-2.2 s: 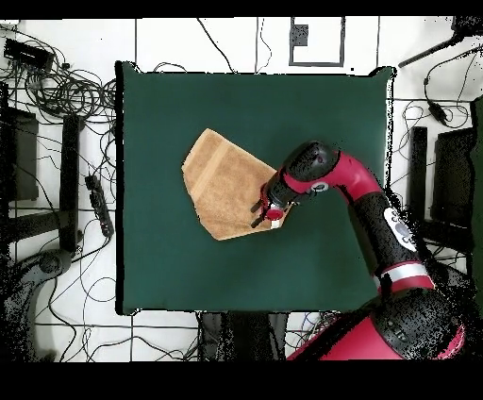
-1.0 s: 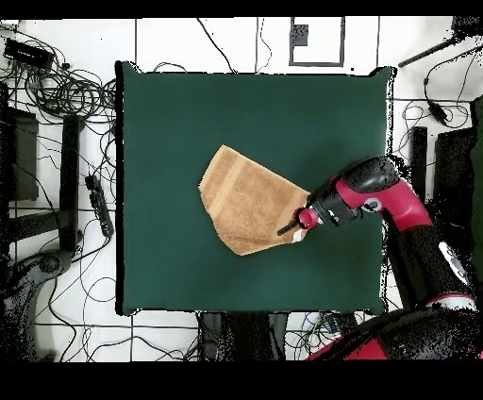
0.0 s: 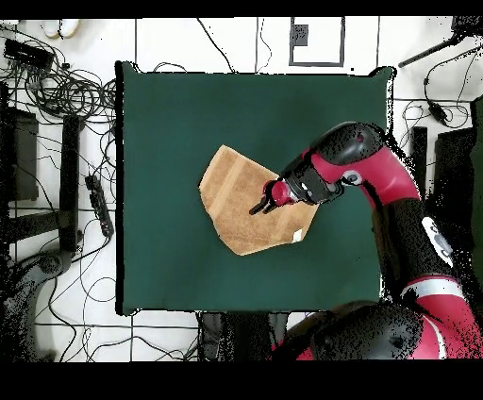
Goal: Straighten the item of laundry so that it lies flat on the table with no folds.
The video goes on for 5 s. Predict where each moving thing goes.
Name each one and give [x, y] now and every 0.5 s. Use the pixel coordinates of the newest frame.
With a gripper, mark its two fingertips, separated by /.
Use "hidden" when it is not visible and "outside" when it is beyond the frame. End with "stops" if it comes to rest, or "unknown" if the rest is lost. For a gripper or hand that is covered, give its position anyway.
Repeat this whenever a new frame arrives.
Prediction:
gripper: [257, 213]/[266, 212] [240, 195]/[250, 195] [218, 185]/[229, 186] [227, 197]/[238, 197] [232, 200]/[242, 200] [232, 200]/[242, 200] [234, 203]/[243, 200] [242, 210]/[245, 203] [247, 212]/[247, 204] [252, 214]/[248, 204] [257, 215]/[250, 204]

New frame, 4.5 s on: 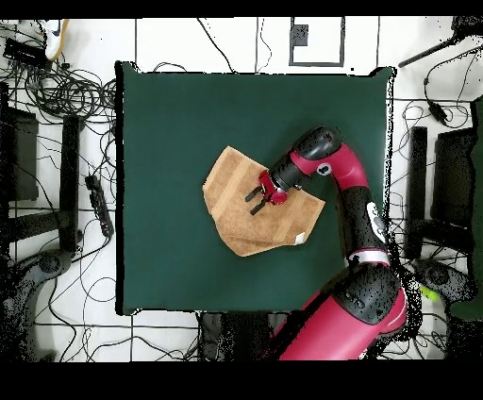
tan towel: [259, 206] [259, 205] [260, 203] [262, 196] [263, 189] [263, 184] [264, 178] [266, 148] [269, 114] [272, 99] [274, 100]
gripper: [252, 214]/[248, 204] [257, 215]/[250, 204] [262, 211]/[253, 202] [265, 201]/[255, 192] [267, 193]/[257, 184] [267, 184]/[257, 174] [269, 172]/[261, 163] [271, 141]/[267, 136] [281, 94]/[275, 93] [283, 81]/[274, 82] [283, 84]/[272, 86]

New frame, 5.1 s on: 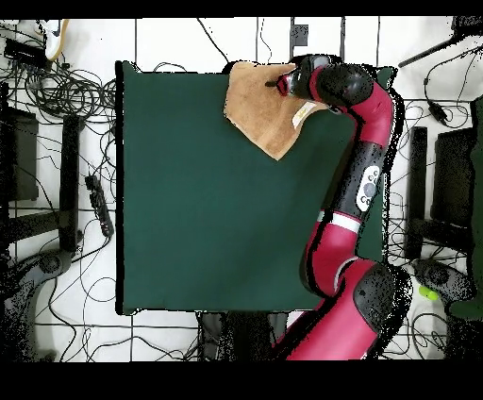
tan towel: [274, 100] [273, 101] [274, 103] [275, 104] [276, 105] [278, 107] [286, 110] [294, 115] [298, 119] [299, 122] [298, 124]
gripper: [283, 84]/[272, 86] [284, 88]/[272, 90] [286, 93]/[274, 96] [286, 94]/[275, 97] [287, 95]/[275, 98] [289, 97]/[277, 100] [297, 104]/[285, 108] [307, 115]/[295, 117] [311, 123]/[299, 125] [311, 127]/[299, 128] [310, 127]/[298, 123]

